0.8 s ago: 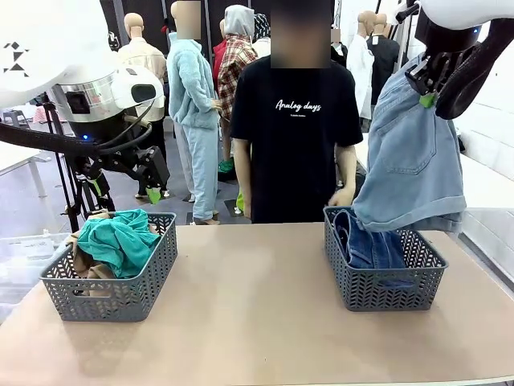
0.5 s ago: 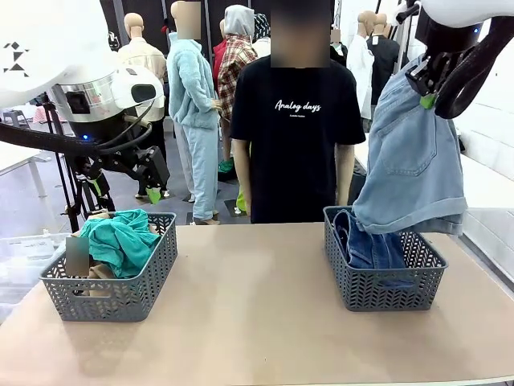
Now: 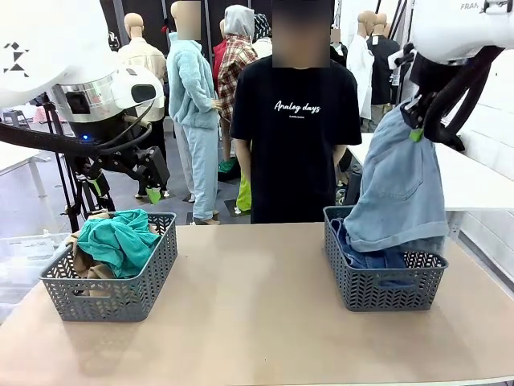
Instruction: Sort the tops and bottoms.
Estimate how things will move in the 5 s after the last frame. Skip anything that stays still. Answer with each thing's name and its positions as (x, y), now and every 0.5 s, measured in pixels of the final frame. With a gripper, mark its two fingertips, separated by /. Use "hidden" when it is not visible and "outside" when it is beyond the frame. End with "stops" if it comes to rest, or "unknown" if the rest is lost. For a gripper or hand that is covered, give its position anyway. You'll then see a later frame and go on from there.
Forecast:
light blue denim shorts: (398, 187) (385, 211) (381, 218) (378, 225) (375, 233) (372, 242) stops
robot's right gripper: (424, 135)/(417, 138) (398, 173)/(391, 174) (385, 200)/(379, 201) (388, 202)/(382, 203) (388, 227)/(382, 227) (370, 247)/(364, 248) (371, 244)/(365, 245) (378, 231)/(363, 232) (390, 219)/(363, 221) stops

